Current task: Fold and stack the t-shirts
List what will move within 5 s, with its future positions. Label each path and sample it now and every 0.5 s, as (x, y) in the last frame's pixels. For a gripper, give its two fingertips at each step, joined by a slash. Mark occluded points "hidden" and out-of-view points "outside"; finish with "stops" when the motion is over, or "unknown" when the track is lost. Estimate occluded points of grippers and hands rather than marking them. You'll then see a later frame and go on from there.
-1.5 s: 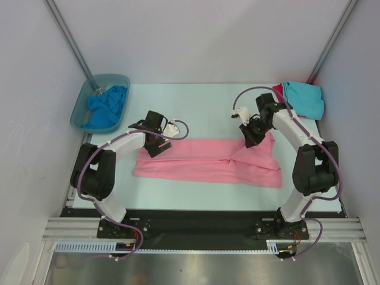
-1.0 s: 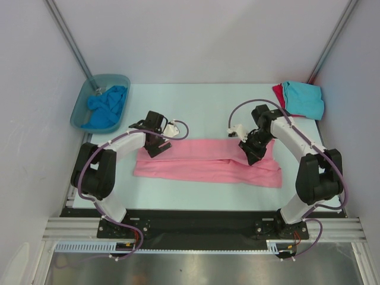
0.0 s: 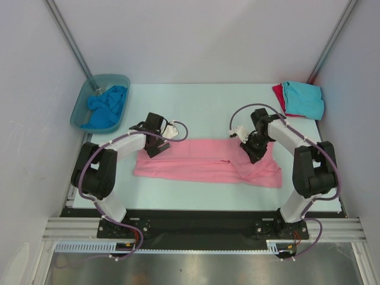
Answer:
robot's right gripper: (252, 162)/(252, 162) (260, 157)/(260, 157) (265, 165)/(265, 165) (269, 178)/(269, 178) (256, 173)/(257, 170) (246, 175)/(247, 171) (239, 176)/(240, 172) (240, 177)/(241, 173) (241, 177)/(241, 177) (239, 171)/(239, 171) (236, 176)/(236, 176)

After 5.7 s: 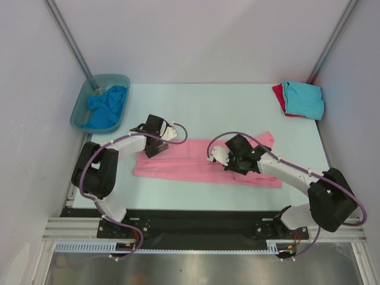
robot's left gripper: (142, 138)/(150, 152) (140, 134)/(149, 148) (137, 127)/(147, 140) (138, 128)/(148, 141) (143, 131)/(143, 131) (147, 139)/(147, 139) (148, 146)/(148, 146) (147, 145)/(147, 145) (146, 144)/(146, 144) (146, 144)/(146, 144) (135, 131)/(140, 135)
robot's right gripper: (238, 168)/(238, 168) (252, 149)/(252, 149) (256, 144)/(256, 144) (259, 133)/(259, 133) (260, 137)/(260, 137) (261, 137)/(261, 137) (263, 134)/(263, 134) (268, 134)/(268, 134) (275, 136)/(275, 136) (275, 137)/(276, 136) (272, 116)/(273, 116)

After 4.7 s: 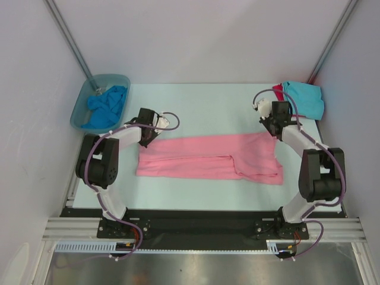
pink t-shirt: (213, 157) (213, 157) (213, 157) (213, 157) (215, 155) (218, 149) (215, 144) (212, 142) (209, 141) (205, 140) (202, 140)
robot's left gripper: (143, 142)/(143, 142) (134, 128)/(134, 128) (131, 143)/(131, 143) (131, 146)/(131, 146) (131, 146)/(131, 146) (130, 146)/(130, 146) (130, 146)/(130, 146) (129, 144)/(129, 144) (128, 144)/(128, 144) stops
robot's right gripper: (274, 128)/(275, 127) (266, 134)/(266, 134) (264, 154)/(264, 154) (265, 161)/(265, 161) (268, 149)/(268, 149) (268, 133)/(268, 133) (258, 115)/(258, 115) (253, 110)/(253, 110) (242, 105)/(242, 105) (220, 104)/(220, 104) (211, 105)/(211, 103)

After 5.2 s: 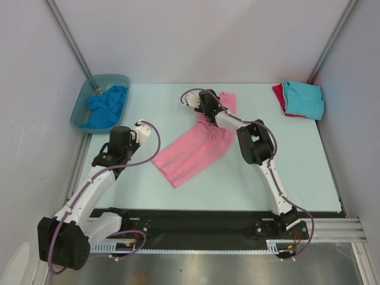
pink t-shirt: (201, 140) (202, 139) (202, 139) (202, 139) (202, 139) (203, 139) (208, 143) (213, 147) (215, 151) stops
robot's left gripper: (126, 145)/(126, 145) (125, 145)/(125, 145) (121, 143)/(121, 143) (112, 140)/(112, 140) (111, 139)/(111, 139) (111, 139)/(111, 139) (116, 142)/(116, 142) (117, 135)/(117, 135) (117, 135)/(117, 135) (122, 136)/(122, 136) (155, 154)/(159, 167)
robot's right gripper: (210, 105)/(213, 98) (206, 108)/(211, 96) (209, 180)/(207, 168) (198, 199)/(192, 188) (183, 195)/(178, 186) (171, 180)/(171, 180) (187, 185)/(187, 185) (218, 196)/(218, 196) (223, 207)/(223, 207) (224, 211)/(219, 200) (229, 195)/(229, 175)

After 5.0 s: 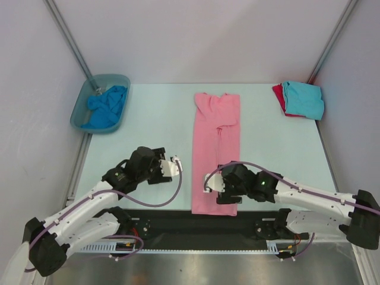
robot's left gripper: (157, 154)/(161, 171) (169, 169)/(171, 190) (188, 173)/(186, 194) (182, 167)/(183, 187) (142, 131)/(154, 147) (142, 119)/(155, 138) (180, 122)/(187, 142) (194, 153)/(193, 173) (189, 172)/(188, 192) (192, 183)/(188, 202) (197, 196)/(190, 214)
robot's right gripper: (228, 194)/(229, 173) (222, 189)/(226, 168) (231, 201)/(230, 179) (238, 189)/(243, 168) (268, 154)/(282, 136) (273, 163)/(286, 143) (236, 159)/(243, 138) (236, 185)/(237, 164) (235, 202)/(235, 181) (227, 214)/(221, 192) (232, 224)/(224, 203)

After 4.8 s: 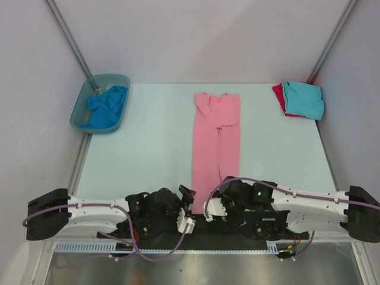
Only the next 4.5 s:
robot's left gripper: (196, 193)/(189, 212) (199, 198)/(190, 215) (202, 197)/(195, 213) stops
robot's right gripper: (229, 223)/(222, 202) (234, 223)/(226, 202) (234, 221)/(227, 201) (235, 221)/(226, 201) (234, 220)/(226, 200) (232, 211)/(224, 191) (231, 203)/(224, 183) (233, 209)/(224, 189) (237, 216)/(227, 195) (239, 218)/(230, 198)

